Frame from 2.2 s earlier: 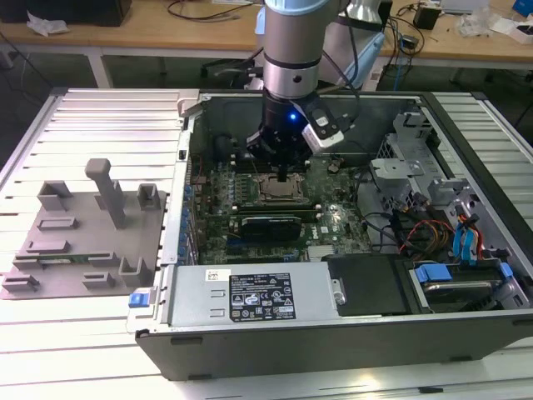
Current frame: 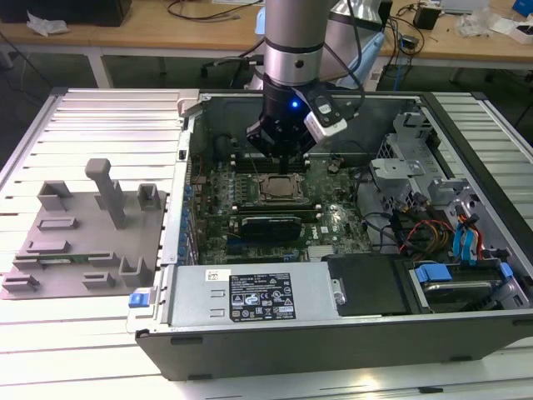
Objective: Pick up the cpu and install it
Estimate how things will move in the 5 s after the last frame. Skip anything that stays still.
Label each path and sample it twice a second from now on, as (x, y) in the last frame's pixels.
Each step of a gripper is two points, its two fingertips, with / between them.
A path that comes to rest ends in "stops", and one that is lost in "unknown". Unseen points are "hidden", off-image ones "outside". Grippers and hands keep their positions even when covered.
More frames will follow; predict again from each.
gripper: (282, 172)/(282, 172) (282, 171)/(282, 171) (283, 169)/(282, 169) (274, 168)/(273, 168) (261, 169)/(260, 169) (252, 169)/(252, 169) (248, 169)/(248, 169) (247, 165)/(247, 165) (243, 158)/(243, 158) (241, 153)/(240, 153) (240, 151)/(240, 151)

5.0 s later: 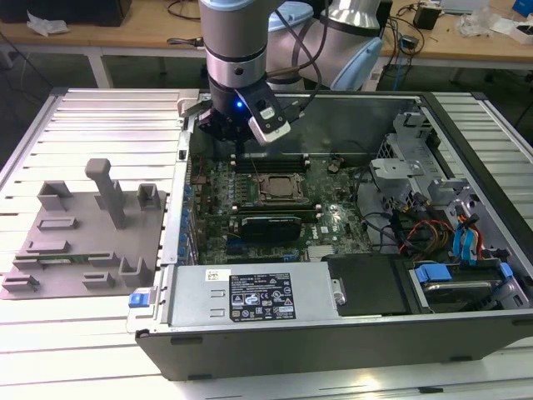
silver CPU socket lever: (254, 166) (254, 166) (256, 166) (262, 166) (267, 166) (272, 167) stops
gripper: (240, 151)/(240, 151) (240, 153)/(240, 153) (242, 154)/(242, 154) (251, 154)/(250, 154) (261, 154)/(261, 154) (264, 154)/(264, 154) (265, 156)/(264, 156) (266, 159)/(266, 159) (268, 161)/(268, 161) (271, 167)/(270, 167) (271, 166)/(271, 166)

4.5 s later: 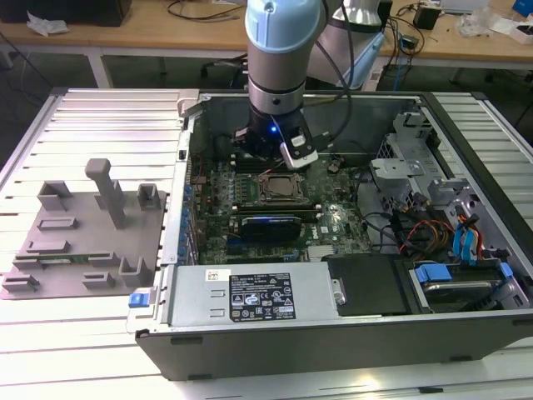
gripper: (271, 167)/(270, 167) (271, 166)/(271, 166) (276, 166)/(276, 166) stops

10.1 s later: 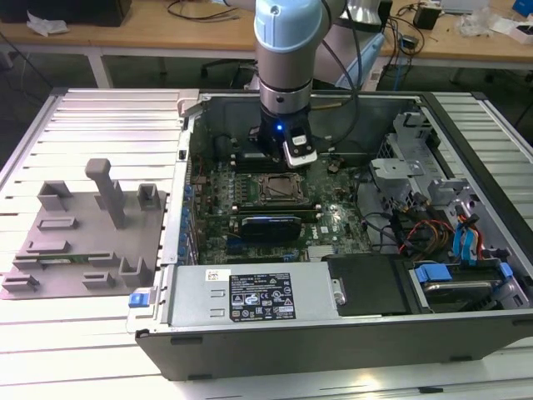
gripper: (283, 170)/(283, 170) (284, 167)/(284, 166) (286, 176)/(285, 176) (286, 178)/(286, 178) (286, 179)/(286, 179) (286, 179)/(286, 179) (287, 180)/(286, 180) (287, 180)/(287, 180) (287, 179)/(287, 179) (288, 173)/(288, 173) (288, 173)/(288, 173)

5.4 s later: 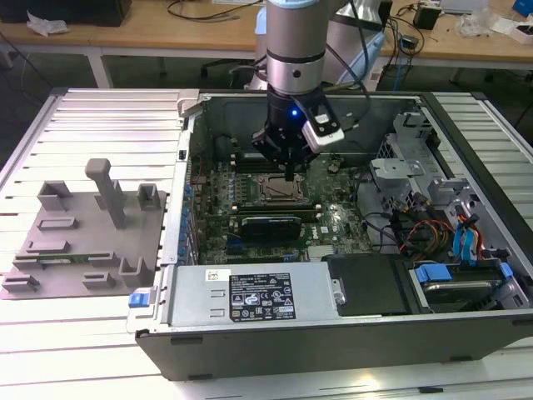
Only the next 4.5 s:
gripper: (289, 178)/(289, 178) (291, 188)/(290, 188) (291, 191)/(291, 191) (291, 191)/(291, 191) (289, 188)/(288, 188) (285, 182)/(284, 182) stops

